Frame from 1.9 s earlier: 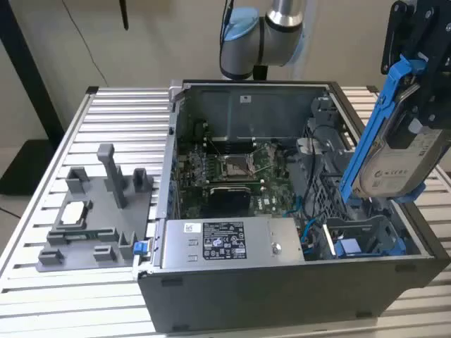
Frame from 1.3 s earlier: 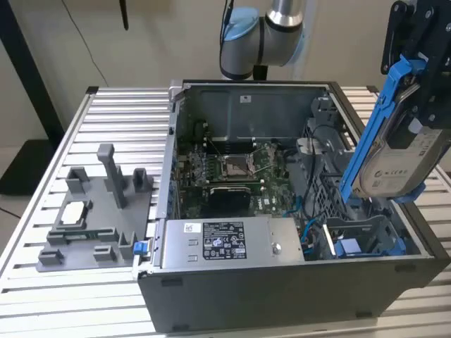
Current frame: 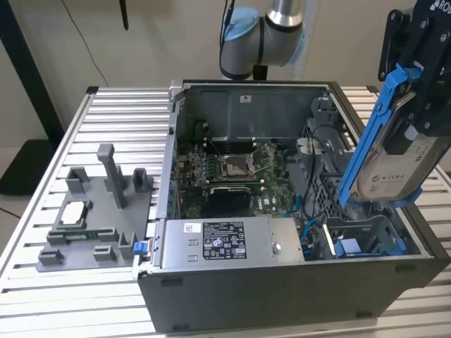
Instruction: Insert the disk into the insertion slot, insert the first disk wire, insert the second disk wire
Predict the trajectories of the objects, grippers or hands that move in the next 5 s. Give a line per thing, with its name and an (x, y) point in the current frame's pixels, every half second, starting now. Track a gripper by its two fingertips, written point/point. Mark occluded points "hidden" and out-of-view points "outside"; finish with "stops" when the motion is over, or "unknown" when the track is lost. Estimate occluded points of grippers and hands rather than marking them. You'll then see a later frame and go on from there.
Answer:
hard disk in blue caddy: (396, 144) (395, 148) (394, 151) (393, 152) (392, 156) (391, 159) (389, 163) (388, 167) (385, 173) (383, 180) (382, 186)
black two-finger gripper: (394, 153)/(388, 140) (392, 156)/(387, 144) (391, 159)/(386, 146) (390, 160)/(385, 147) (389, 163)/(383, 151) (387, 167)/(381, 154) (385, 170)/(380, 157) (384, 173)/(378, 161) (381, 179)/(376, 166) (379, 185)/(374, 172) (377, 190)/(371, 178)

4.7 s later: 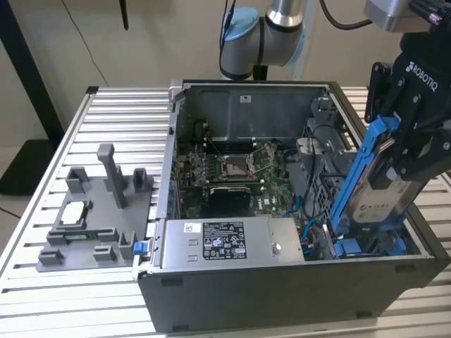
hard disk in blue caddy: (383, 182) (381, 188) (379, 192) (378, 195) (377, 196) (375, 201) (371, 212) stops
black two-finger gripper: (378, 187)/(373, 175) (377, 193)/(371, 180) (375, 197)/(369, 184) (373, 199)/(367, 187) (373, 200)/(366, 187) (371, 202)/(365, 189) stops

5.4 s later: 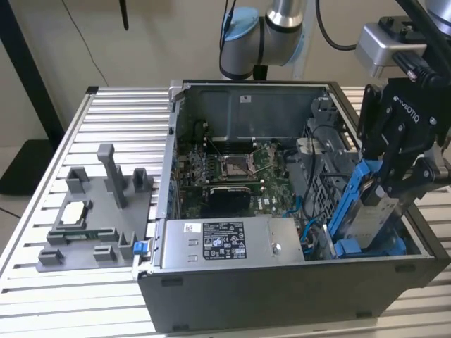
hard disk in blue caddy: (369, 214) (365, 224) (360, 235) (356, 245) (352, 254) stops
black two-finger gripper: (369, 204)/(362, 192) (369, 204)/(360, 189) (369, 204)/(358, 186) (369, 204)/(357, 183) (369, 203)/(355, 180) (366, 200)/(353, 180) (363, 198)/(351, 178) (361, 195)/(350, 176) (360, 194)/(348, 176) (358, 191)/(350, 179) (356, 189)/(352, 182)

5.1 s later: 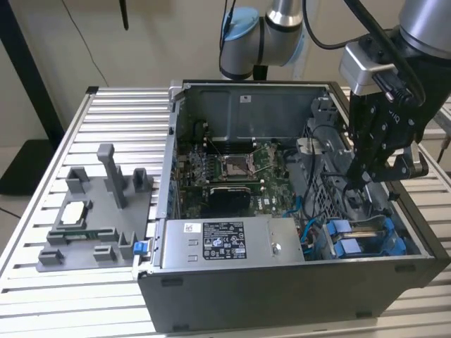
black two-finger gripper: (356, 188)/(352, 182) (356, 188)/(352, 182) (356, 188)/(352, 182) (356, 188)/(353, 182) (358, 189)/(354, 183) (360, 190)/(356, 185) (362, 192)/(359, 186) (365, 198)/(362, 192) (368, 205)/(365, 199) (370, 209)/(367, 203) (371, 210)/(367, 204)

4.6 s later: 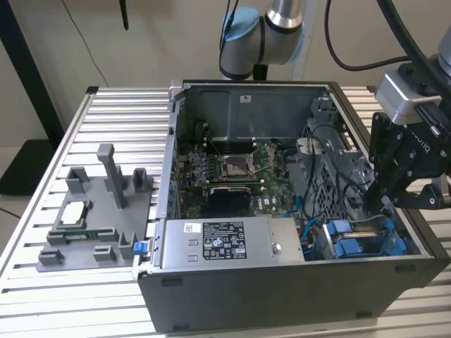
black two-finger gripper: (371, 210)/(367, 204) (371, 210)/(367, 204) (371, 210)/(367, 204) (372, 210)/(368, 205) (373, 211)/(369, 206) (373, 212)/(369, 206) (373, 213)/(369, 207) (373, 215)/(370, 209) (374, 217)/(371, 211) stops

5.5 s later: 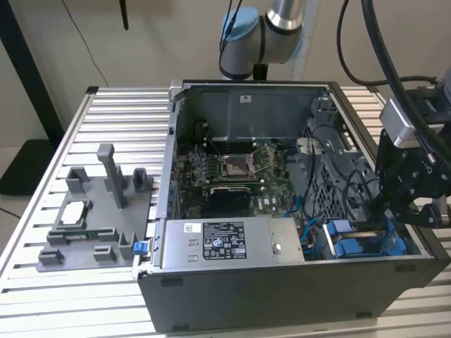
black two-finger gripper: (375, 220)/(371, 215) (374, 221)/(371, 216) (374, 222)/(371, 217) (374, 223)/(371, 218) (374, 225)/(370, 219) (373, 226)/(370, 220) (373, 227)/(370, 221) (377, 223)/(371, 213) (380, 219)/(372, 205) (382, 214)/(374, 200) (384, 211)/(376, 196)

